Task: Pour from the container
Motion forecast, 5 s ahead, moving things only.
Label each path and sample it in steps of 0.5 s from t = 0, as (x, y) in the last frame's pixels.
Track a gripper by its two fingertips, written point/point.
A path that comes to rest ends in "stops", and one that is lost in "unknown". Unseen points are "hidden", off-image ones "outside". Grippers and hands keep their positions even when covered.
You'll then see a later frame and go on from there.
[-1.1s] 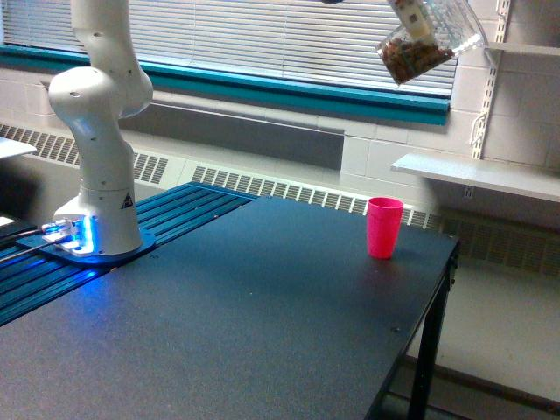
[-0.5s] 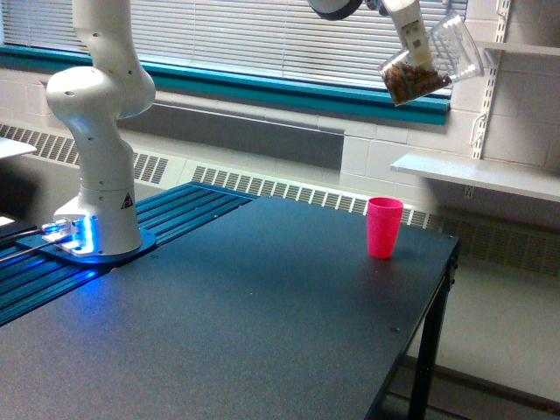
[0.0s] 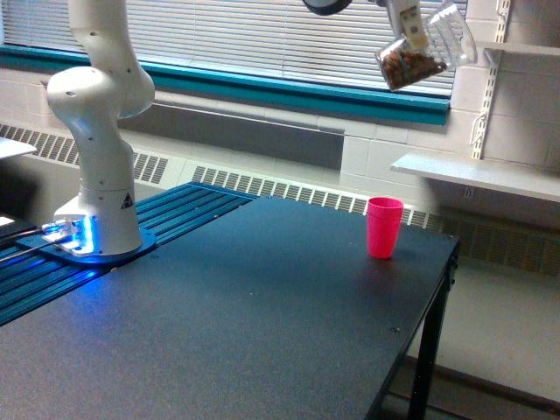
clear plastic cup: (427, 48) (405, 44) (379, 54) (370, 67) (363, 87) (358, 108) (356, 129) (351, 148) (354, 161) (357, 164) (358, 168)
brown nuts: (407, 68) (386, 62) (361, 72) (354, 83) (348, 101) (343, 121) (343, 140) (338, 159) (341, 172) (347, 174) (350, 178)
gripper: (426, 57)/(426, 59) (405, 50)/(405, 52) (377, 62)/(377, 63) (369, 68)/(369, 70) (361, 90)/(361, 91) (355, 112)/(354, 113) (354, 133)/(353, 134) (348, 152)/(347, 152) (350, 166)/(349, 167) (353, 168)/(352, 169) (356, 171)/(355, 172)

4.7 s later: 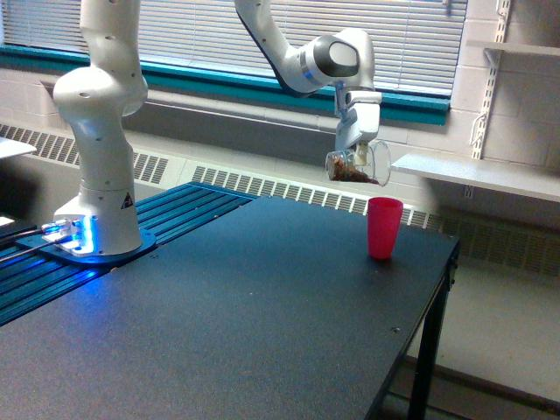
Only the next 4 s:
clear plastic cup: (359, 164) (358, 171) (359, 176) (360, 177) (361, 179) (364, 179) (366, 178) (366, 178) (365, 169)
brown nuts: (349, 173) (351, 181) (353, 186) (356, 189) (361, 193) (372, 199) hidden hidden hidden
gripper: (355, 167)/(354, 168) (354, 176)/(353, 177) (354, 179)/(353, 179) (357, 177)/(356, 178) (355, 183)/(353, 184) (362, 177)/(360, 177) (362, 179)/(360, 179) (363, 178)/(361, 179) (362, 172)/(360, 173)

